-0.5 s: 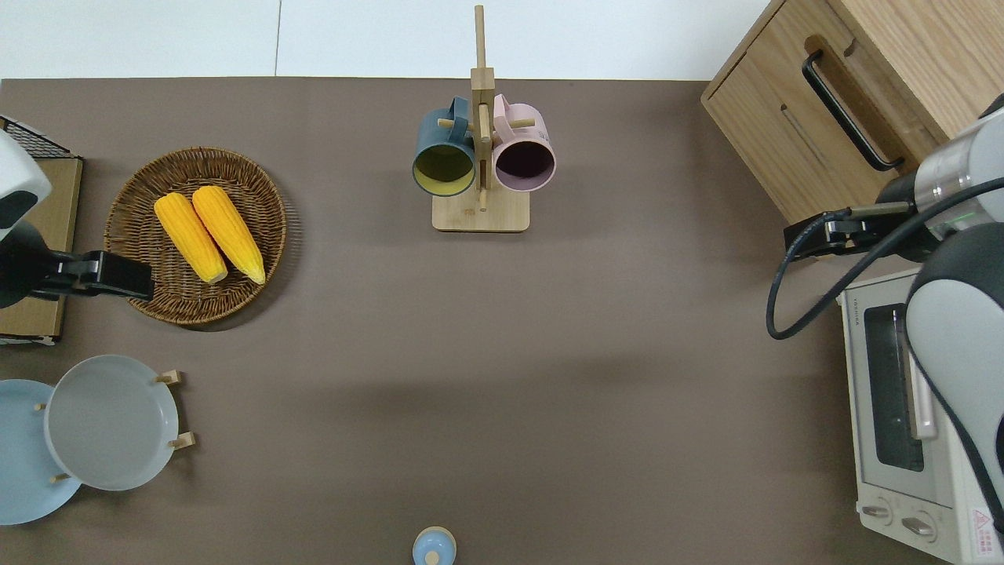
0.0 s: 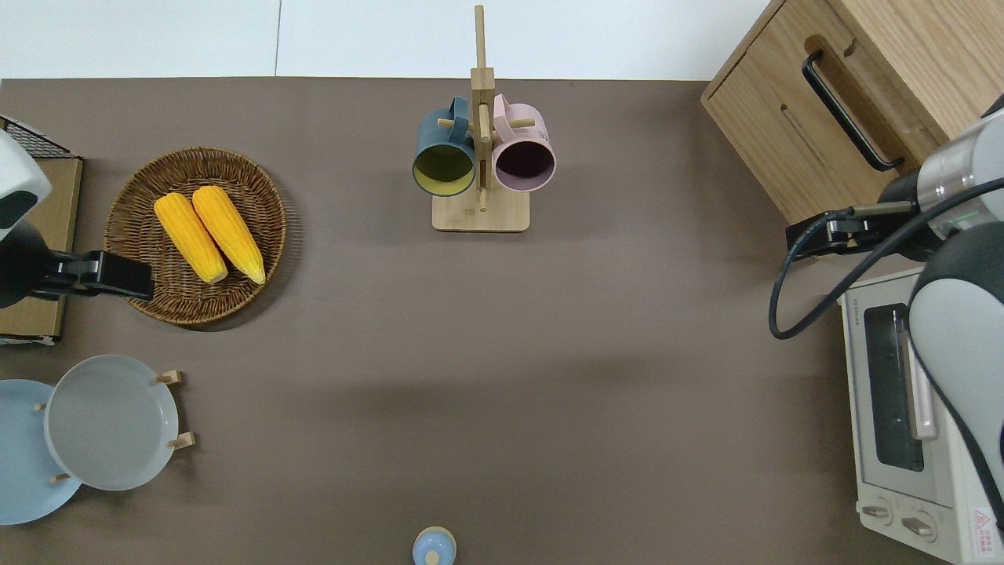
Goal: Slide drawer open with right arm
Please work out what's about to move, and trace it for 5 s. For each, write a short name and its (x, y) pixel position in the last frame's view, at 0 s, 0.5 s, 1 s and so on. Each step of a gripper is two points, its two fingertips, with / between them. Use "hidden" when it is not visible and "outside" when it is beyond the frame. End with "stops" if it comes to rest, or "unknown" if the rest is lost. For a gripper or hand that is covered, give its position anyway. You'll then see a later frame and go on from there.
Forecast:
right gripper: (786, 232)/(789, 250) (790, 231)/(794, 247) (794, 230)/(799, 245) (834, 197)/(840, 212) (872, 131)/(879, 148) (862, 105)/(869, 121) (853, 95)/(861, 108) (862, 85)/(869, 97) (859, 88)/(865, 99) (855, 92)/(861, 103) (850, 96)/(857, 107)

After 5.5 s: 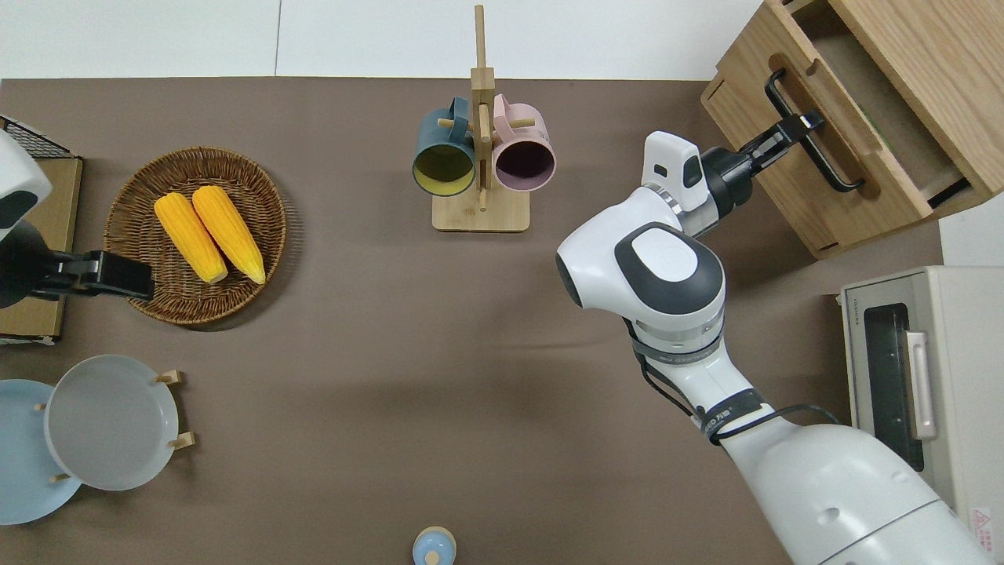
wooden drawer with black handle: (924, 72) (883, 96) (835, 122) (792, 149) stops
right gripper: (813, 116)/(819, 127) (772, 138)/(778, 149) (722, 166)/(728, 177) (679, 193)/(685, 204) (672, 197)/(679, 208) (666, 191)/(672, 202) (659, 184)/(665, 194) (640, 192)/(646, 203) (645, 212)/(651, 228) (700, 211)/(706, 231) (627, 221)/(630, 239)

